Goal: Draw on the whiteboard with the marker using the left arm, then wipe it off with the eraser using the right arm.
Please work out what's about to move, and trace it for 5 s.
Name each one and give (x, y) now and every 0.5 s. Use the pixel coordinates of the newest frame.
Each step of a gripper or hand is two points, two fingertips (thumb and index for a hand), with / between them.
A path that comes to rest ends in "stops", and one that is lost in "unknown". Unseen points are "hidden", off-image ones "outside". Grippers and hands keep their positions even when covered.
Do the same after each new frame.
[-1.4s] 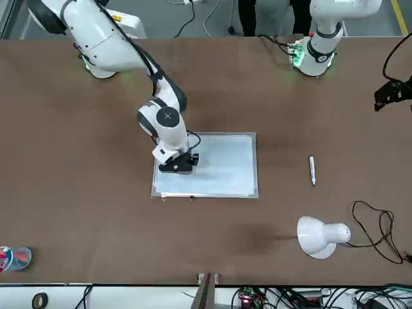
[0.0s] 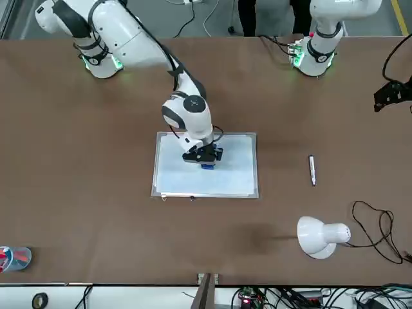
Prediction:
blue eraser: (209, 157) (210, 158) (212, 158) (196, 156) (169, 156) (124, 162) (99, 162) (80, 160) (75, 162) (83, 165) (82, 166)
left gripper: (217, 157)/(202, 157) (219, 158)/(204, 157) (220, 158)/(205, 158) (205, 156)/(190, 156) (178, 158)/(163, 157) (133, 164)/(117, 163) (108, 163)/(93, 162) (89, 160)/(73, 159) (83, 162)/(68, 162) (90, 165)/(75, 164) (89, 166)/(75, 165)
hand on the left: outside outside outside outside (275, 5)/(272, 8) (280, 12)/(278, 17) (283, 17)/(280, 23) (286, 22)/(283, 28) (287, 22)/(285, 28) (285, 21)/(283, 27) (285, 24)/(282, 30)
hand on the right: outside outside outside outside outside (297, 8)/(301, 14) (297, 10)/(301, 16) (297, 12)/(302, 18) (300, 12)/(305, 19) outside (306, 10)/(308, 16)

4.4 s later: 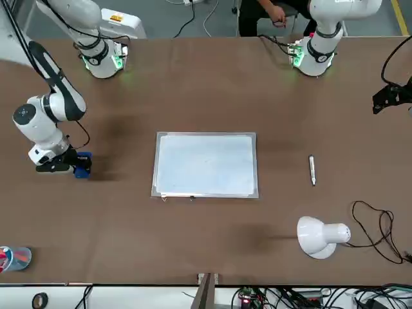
left gripper: (90, 165)/(75, 164) (89, 165)/(75, 165) (89, 166)/(75, 165) (88, 166)/(73, 166) (89, 167)/(72, 166) (88, 166)/(69, 165) (77, 163)/(59, 161) (65, 161)/(50, 157) (47, 157)/(33, 153) (20, 152)/(8, 148) (10, 147)/(1, 143)
hand on the right: outside (307, 10)/(309, 15) (299, 13)/(303, 19) (293, 18)/(296, 23) (289, 19)/(292, 25) (288, 19)/(291, 25) (286, 20)/(288, 26) (284, 20)/(285, 27) stops

